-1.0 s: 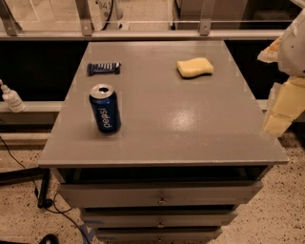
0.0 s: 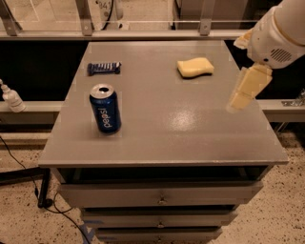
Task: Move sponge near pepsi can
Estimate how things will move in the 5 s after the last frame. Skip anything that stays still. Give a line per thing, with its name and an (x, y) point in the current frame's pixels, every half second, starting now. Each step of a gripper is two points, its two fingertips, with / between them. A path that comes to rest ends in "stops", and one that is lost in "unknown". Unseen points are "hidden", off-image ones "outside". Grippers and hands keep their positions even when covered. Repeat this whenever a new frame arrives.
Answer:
yellow sponge: (195, 68) (195, 68) (195, 68) (195, 68) (195, 68) (192, 66) (187, 67) (180, 71) (172, 79) (164, 90) (157, 102)
robot gripper: (234, 44)/(231, 110) (221, 36)/(208, 93) (215, 40)/(196, 85) (210, 47)/(190, 80) (203, 57)/(189, 79) (197, 61)/(189, 77) (194, 61)/(186, 78) (189, 64)/(182, 81) (181, 71)/(175, 90) (173, 80)/(170, 101) (165, 89)/(164, 114)

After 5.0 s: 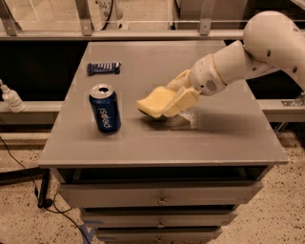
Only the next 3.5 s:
yellow sponge: (157, 102) (151, 112) (145, 119) (140, 123) stops
robot gripper: (165, 89)/(164, 114) (157, 95)/(160, 124) (150, 100)/(156, 131) (145, 100)/(153, 137) (144, 92)/(156, 142) (148, 85)/(160, 144) (175, 74)/(182, 131) (198, 64)/(201, 120)

